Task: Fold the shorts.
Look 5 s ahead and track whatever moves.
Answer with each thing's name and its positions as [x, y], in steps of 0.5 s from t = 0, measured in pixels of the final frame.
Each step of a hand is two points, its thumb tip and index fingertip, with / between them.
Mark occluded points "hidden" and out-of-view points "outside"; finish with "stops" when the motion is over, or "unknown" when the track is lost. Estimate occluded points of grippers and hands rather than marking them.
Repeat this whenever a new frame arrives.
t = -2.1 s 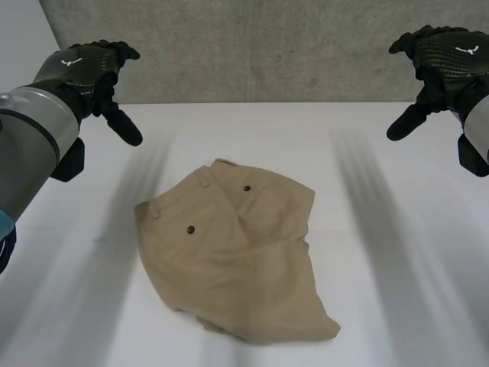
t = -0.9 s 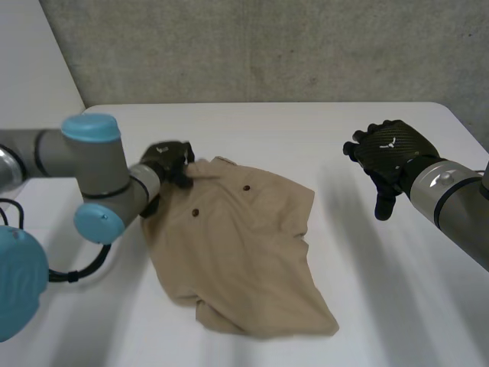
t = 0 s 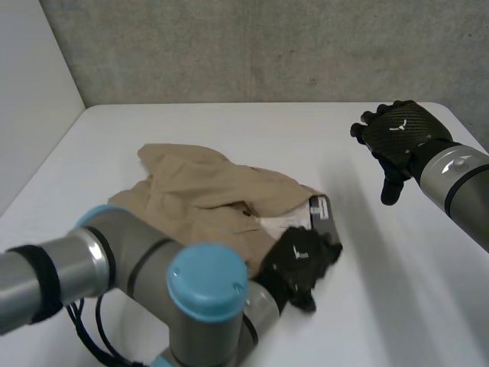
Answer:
khaki shorts: [222, 218] [241, 218] [248, 212] [255, 207] [267, 214] [267, 217] [267, 214] [270, 209] [267, 164] [251, 72] [249, 132]
left robot hand: [311, 307]/[339, 248] [234, 221]/[261, 136] [198, 219]/[213, 147] [161, 217]/[165, 157] [155, 236]/[162, 188] [186, 257]/[197, 227] [194, 278]/[206, 235] [180, 223]/[188, 191] [167, 173]/[173, 149] outside outside
right robot hand: [387, 201]/[352, 133] [372, 195]/[349, 123] [359, 193]/[342, 143] [347, 192]/[335, 163] [360, 201]/[350, 182] [353, 212]/[344, 194] [352, 215]/[342, 196] [362, 209]/[350, 188] [379, 195]/[363, 170] outside outside

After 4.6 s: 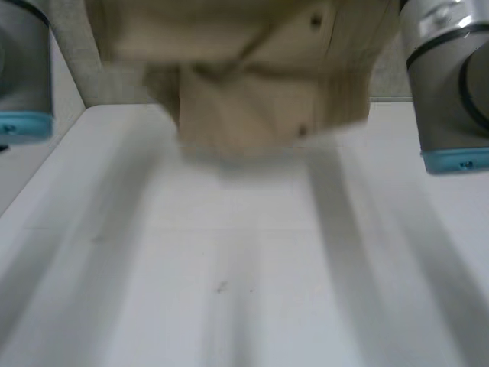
khaki shorts: [248, 54] [250, 151] [252, 227] [256, 218] [257, 219] [259, 219] [260, 219] [261, 220] [261, 217] [263, 113] [273, 198]
left robot hand: outside outside [152, 270]/[163, 245] [164, 243]/[175, 201] [166, 256]/[177, 214] [161, 246]/[169, 214] [156, 236]/[161, 214] [156, 234]/[159, 218] [156, 232]/[160, 217] outside [147, 119]/[149, 103]
right robot hand: outside outside [346, 279]/[324, 251] [340, 244]/[328, 219] [343, 251]/[329, 222] [355, 274]/[334, 233] [367, 298]/[338, 244] [375, 309]/[342, 253] [376, 281]/[351, 248] outside [368, 127]/[359, 107]

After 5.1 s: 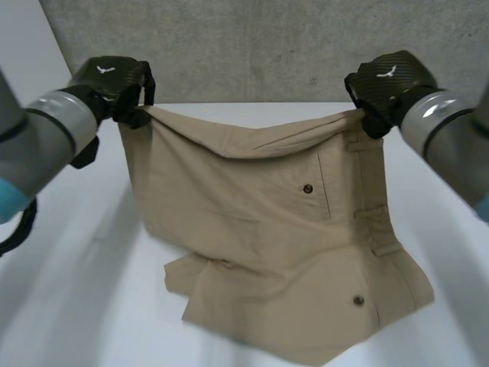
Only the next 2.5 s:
khaki shorts: [275, 226] [257, 187] [244, 172] [250, 224] [253, 266] [252, 268]
left robot hand: [147, 119]/[149, 103] [152, 149]/[156, 132] [165, 220]/[170, 203] [159, 291]/[191, 238] [162, 317]/[211, 243] [191, 194]/[225, 153]
right robot hand: [368, 127]/[359, 107] [346, 157]/[335, 137] [333, 218]/[318, 194] [371, 277]/[342, 249] [401, 322]/[361, 291] [397, 318]/[358, 286]

